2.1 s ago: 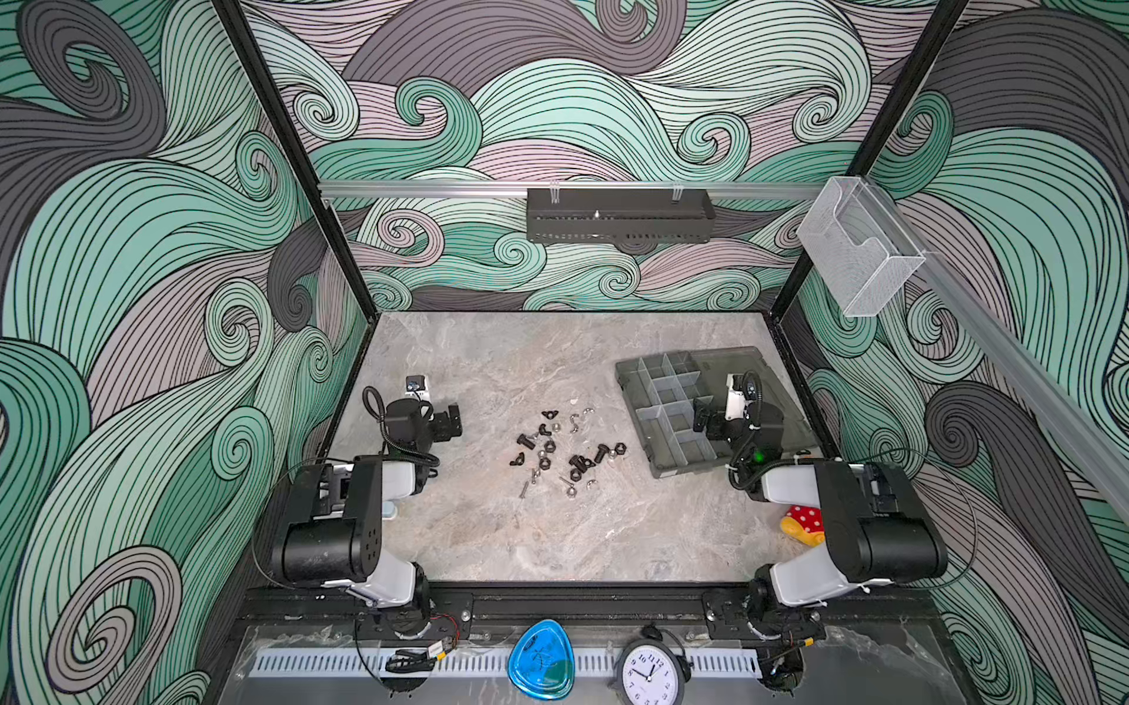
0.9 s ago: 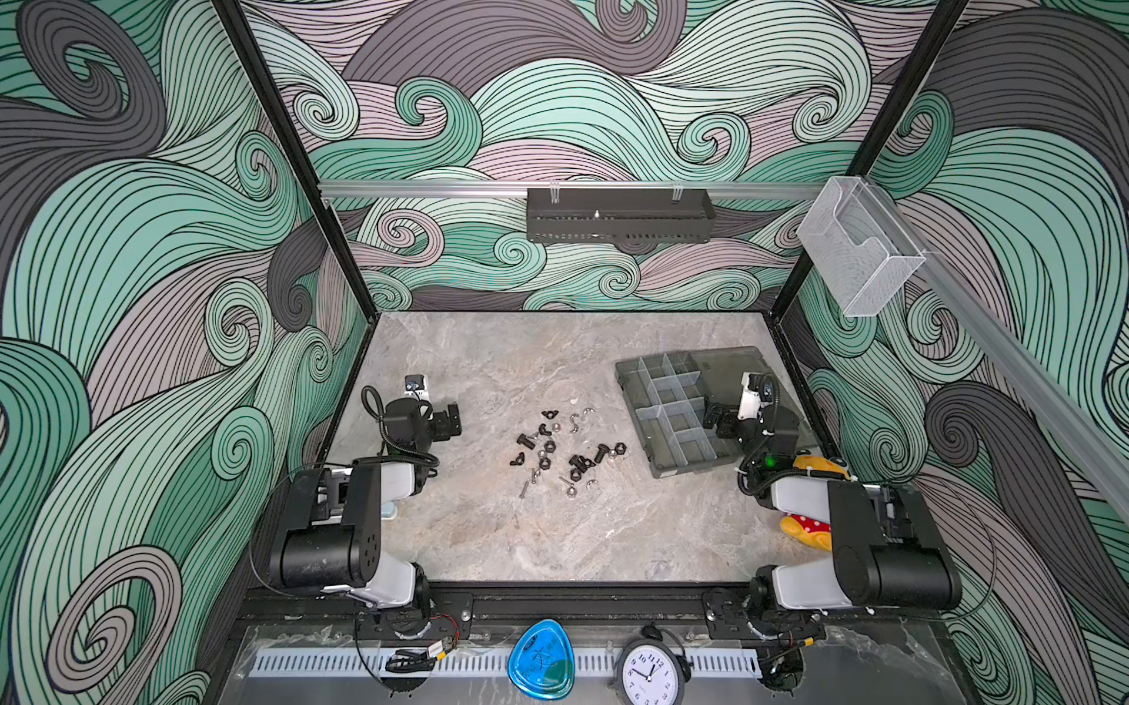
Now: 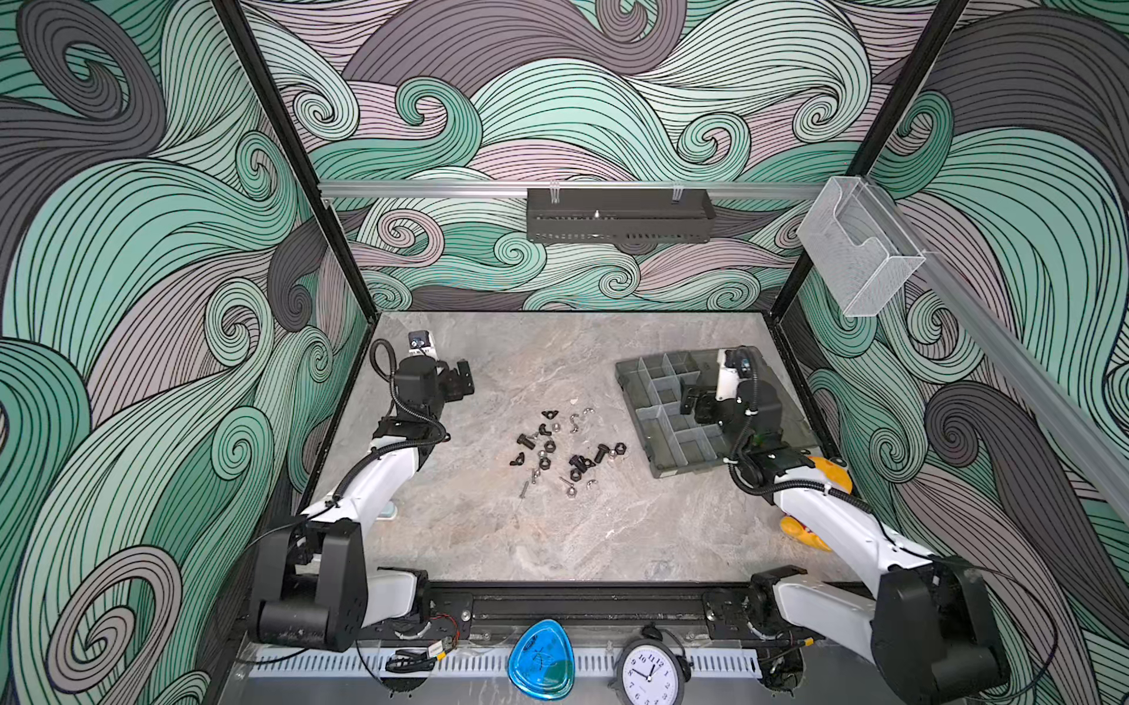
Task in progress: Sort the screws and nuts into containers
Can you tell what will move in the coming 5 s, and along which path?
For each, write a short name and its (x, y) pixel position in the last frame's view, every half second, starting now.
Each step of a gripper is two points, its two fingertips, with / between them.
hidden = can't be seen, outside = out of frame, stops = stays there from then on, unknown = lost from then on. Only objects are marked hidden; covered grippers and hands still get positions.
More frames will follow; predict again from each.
black hex nut: (619, 448) (619, 448) hidden hidden (619, 448) (619, 448) (619, 448) (619, 448) (619, 448) (617, 449) (619, 424)
robot's left gripper: (421, 369)/(466, 362) (492, 409)/(528, 418) (495, 441)/(529, 452) (493, 413)/(529, 427) (492, 409)/(528, 425) (494, 410)/(530, 427) (496, 409)/(531, 425) (498, 410)/(533, 427) (499, 410)/(534, 427) (500, 411)/(535, 428) (502, 403)/(537, 419)
robot's right gripper: (682, 380)/(725, 380) (622, 443)/(657, 428) (606, 459)/(636, 446) (610, 451)/(630, 444) (613, 447)/(629, 442) (614, 448)/(627, 444) (615, 445)/(627, 442) (614, 437)/(627, 434) (621, 449)/(634, 445) (622, 450)/(631, 448) (603, 413)/(612, 411)

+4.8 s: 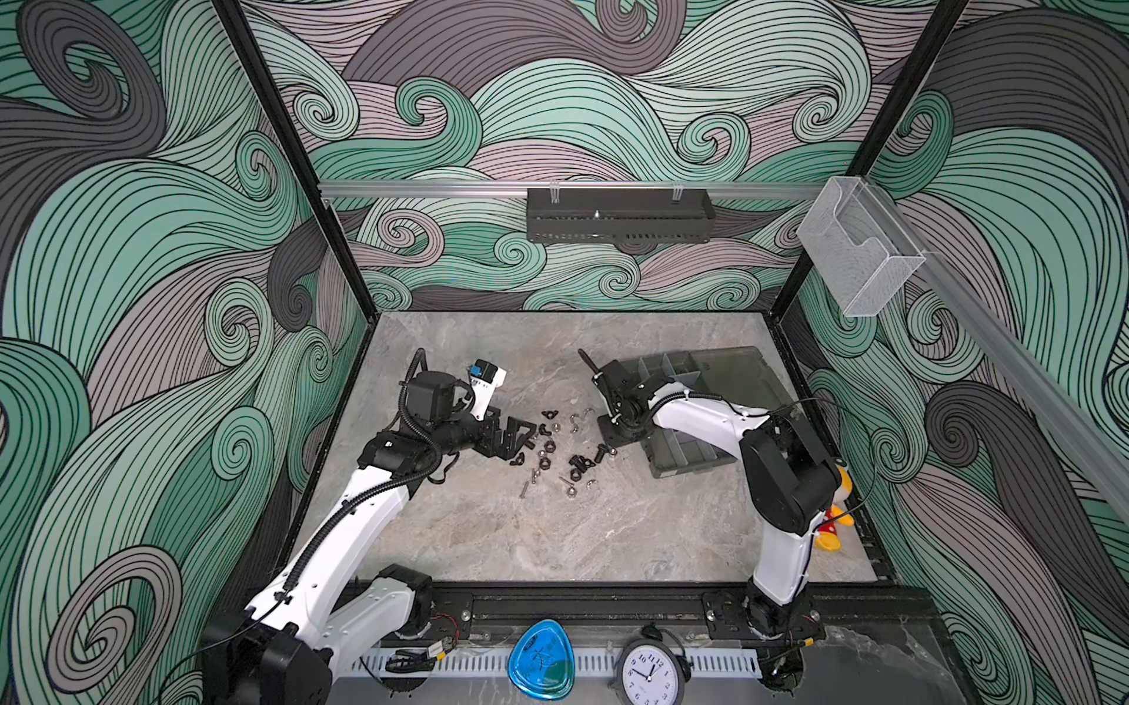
black hex nut: (612, 441) (632, 392) (653, 366) stops
robot's left gripper: (501, 413)/(535, 428) (515, 375)/(548, 392) (534, 396)/(563, 417) (535, 396)/(564, 419) (532, 393)/(561, 419) (505, 412)/(533, 441) (490, 417)/(516, 449) (498, 406)/(523, 441) stops
robot's right gripper: (612, 439)/(621, 436) (615, 381)/(624, 379) (648, 364)/(657, 364) (655, 367)/(663, 367) (653, 366)/(666, 365) (585, 409)/(603, 402) (553, 452)/(571, 443) (546, 454)/(562, 447) (544, 452)/(560, 445) (546, 449)/(560, 443) (548, 443)/(562, 439)

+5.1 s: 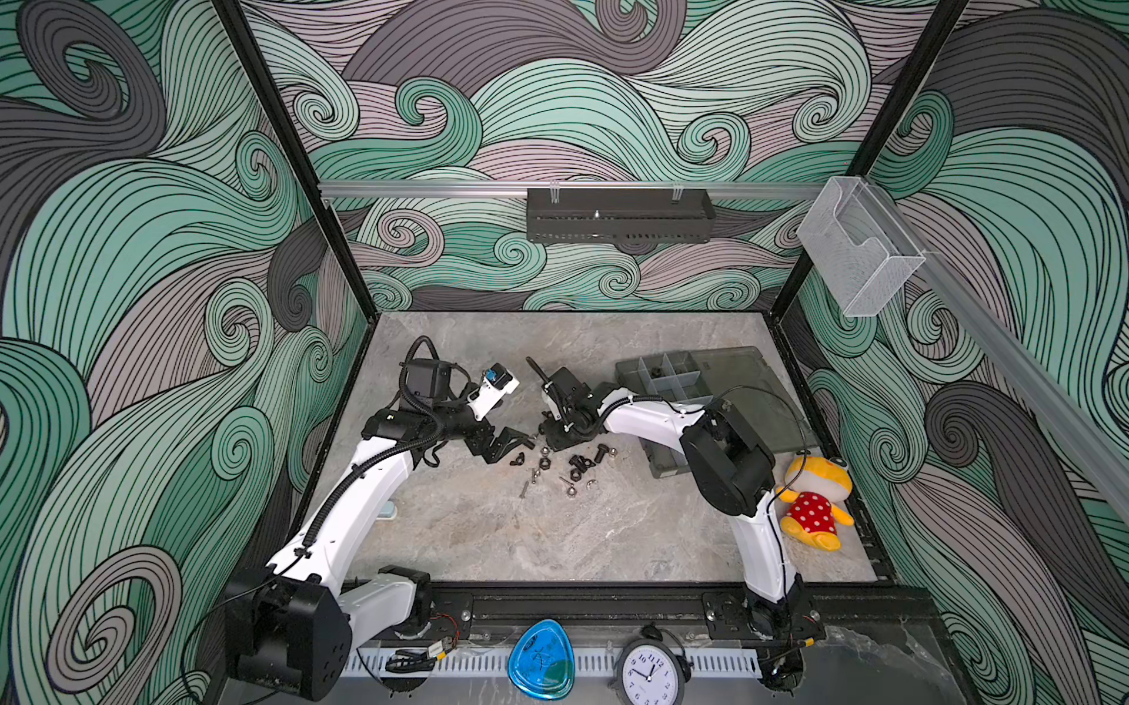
black hex nut: (550, 442) (554, 442) (576, 430) (633, 383) (656, 370) (656, 370) hidden hidden (656, 370) stops
robot's right gripper: (548, 443)/(562, 439) (557, 445)/(565, 442) (573, 427)/(581, 424) (641, 368)/(649, 369) (651, 364)/(659, 366) (650, 364)/(663, 365) (600, 432)/(616, 426) (549, 471)/(565, 458) (540, 474)/(555, 462) stops

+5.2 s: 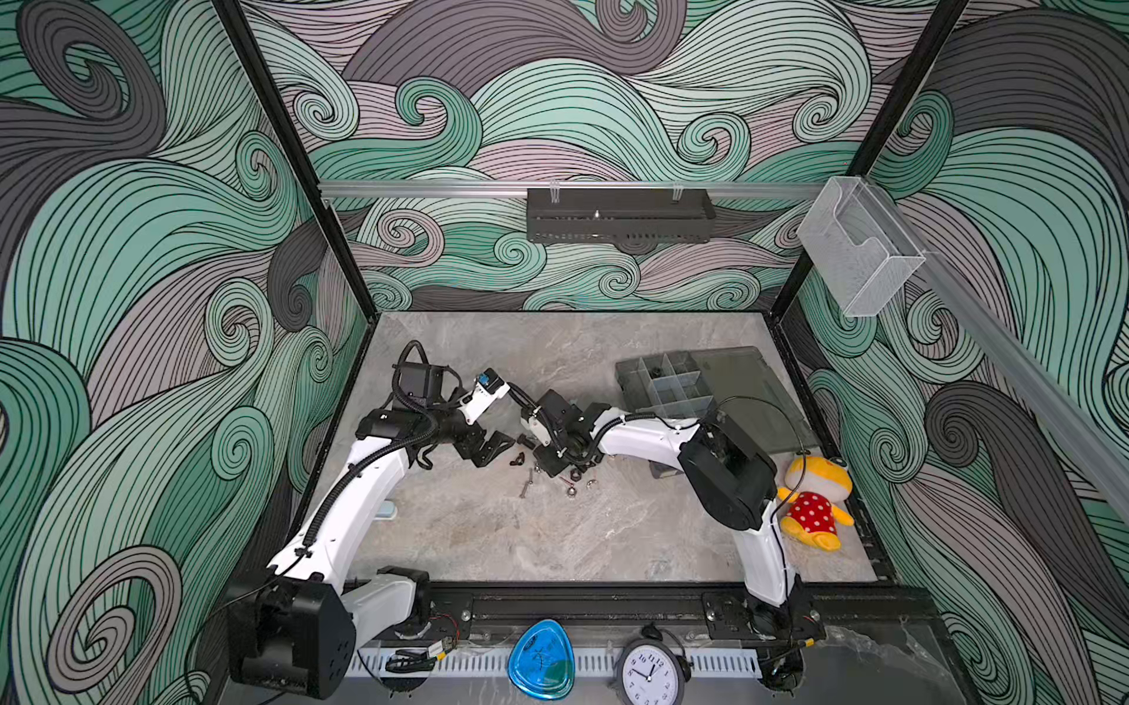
black hex nut: (545, 464) (567, 440) (612, 391) (645, 369) (658, 370) stops
robot's left gripper: (487, 409)/(513, 442) (490, 407)/(516, 440) (508, 406)/(530, 440) (514, 406)/(534, 442) (514, 406)/(534, 442) (513, 410)/(533, 445) stops
robot's right gripper: (542, 466)/(551, 459) (561, 453)/(569, 447) (613, 380)/(621, 379) (645, 365)/(653, 366) (654, 371)/(665, 371) (647, 379)/(663, 378) (597, 469)/(618, 463) (574, 484)/(593, 478) (567, 486)/(585, 480) (566, 481)/(584, 476) (567, 475)/(581, 471)

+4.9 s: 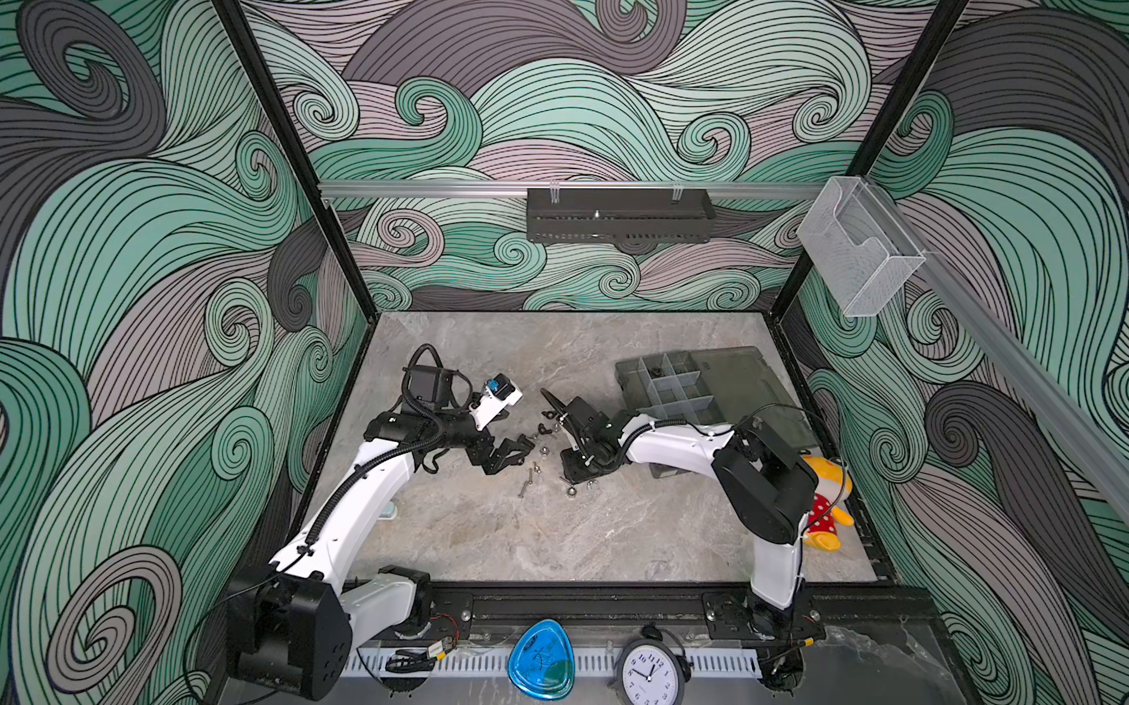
black hex nut: (575, 474) (575, 474) (600, 424) (634, 381) (654, 366) (657, 369) hidden hidden (658, 370) stops
robot's right gripper: (566, 475)/(581, 472) (575, 478)/(586, 475) (581, 448)/(591, 445) (633, 363)/(643, 363) (653, 366)/(662, 367) (655, 367)/(666, 368) (637, 387)/(657, 385) (616, 444)/(637, 437) (611, 466)/(630, 457) (610, 467)/(628, 459) (602, 458)/(619, 450)

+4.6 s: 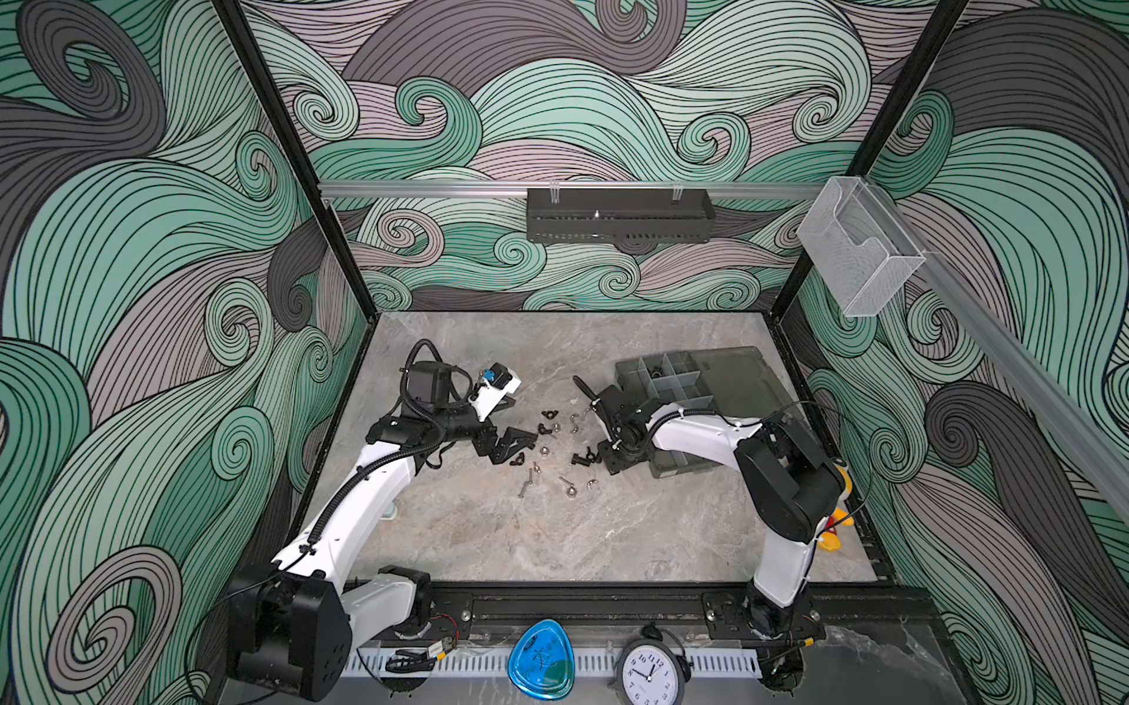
robot's right gripper: (608, 465)/(626, 457) (603, 457)/(618, 450) (614, 453)/(623, 450) (629, 389)/(636, 387) (608, 446)/(625, 439) (612, 460)/(627, 453) (612, 456)/(623, 450) (614, 454)/(620, 451) (629, 382)/(636, 381) (675, 361)/(681, 362) (678, 366)/(691, 366)

